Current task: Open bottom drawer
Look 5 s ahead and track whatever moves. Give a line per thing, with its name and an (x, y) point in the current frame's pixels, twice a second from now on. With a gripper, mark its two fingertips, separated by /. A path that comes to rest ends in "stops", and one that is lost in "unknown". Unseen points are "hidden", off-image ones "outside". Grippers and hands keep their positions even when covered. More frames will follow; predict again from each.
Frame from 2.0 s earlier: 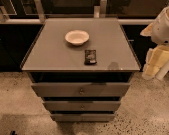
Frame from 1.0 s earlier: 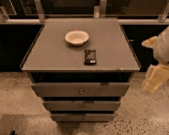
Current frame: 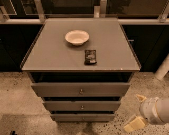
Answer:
robot gripper with yellow fingers: (136, 95)/(125, 130) (138, 98)/(124, 130) (135, 104)/(120, 134) (128, 109)/(115, 134) (122, 111)/(112, 134) (117, 116)/(111, 130) (113, 122)/(112, 124) (113, 121)/(112, 123) (111, 118)/(111, 120) (109, 118)/(109, 119) (107, 117)/(107, 119)

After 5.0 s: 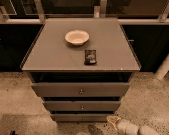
robot gripper with yellow fingers: (107, 117)/(107, 119) (106, 118)/(105, 120) (103, 116)/(102, 118) (103, 117)/(102, 119) (103, 115)/(102, 117) (103, 113)/(102, 114) (104, 111)/(103, 113) (102, 111)/(102, 113) (101, 111)/(100, 113) (100, 112)/(99, 113) (100, 112)/(99, 113)

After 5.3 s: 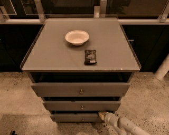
gray drawer with metal knob: (83, 117) (83, 117) (83, 117) (83, 117) (83, 117) (83, 117) (83, 118) (83, 119) (83, 121) stops
robot gripper with yellow fingers: (99, 112)/(99, 113) (100, 112)/(99, 113) (100, 112)/(100, 114) (101, 112)/(100, 114) (101, 112)/(100, 113) (101, 112)/(100, 114) (101, 113)/(100, 114) (103, 116)/(103, 117) (104, 119)/(104, 120) (103, 115)/(103, 117) (101, 115)/(101, 117)

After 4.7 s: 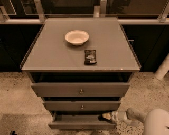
gray drawer with metal knob: (83, 121) (83, 121) (83, 122) (83, 122) (83, 122) (83, 123) (83, 123) (83, 123) (83, 123) (83, 124) (83, 125)
robot gripper with yellow fingers: (103, 114)/(103, 116) (100, 115)/(100, 117) (100, 116)/(100, 118) (101, 118)/(101, 120) (102, 120)/(102, 122) (104, 122)/(104, 124) (100, 119)/(100, 121) (100, 120)/(100, 122) (99, 121)/(100, 123) (101, 123)/(101, 125) (102, 125)/(102, 127)

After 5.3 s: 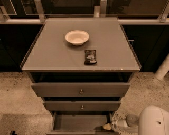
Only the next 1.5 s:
robot gripper with yellow fingers: (103, 126)/(103, 128) (104, 128)/(104, 129) (107, 128)/(107, 130) (109, 128)/(109, 130)

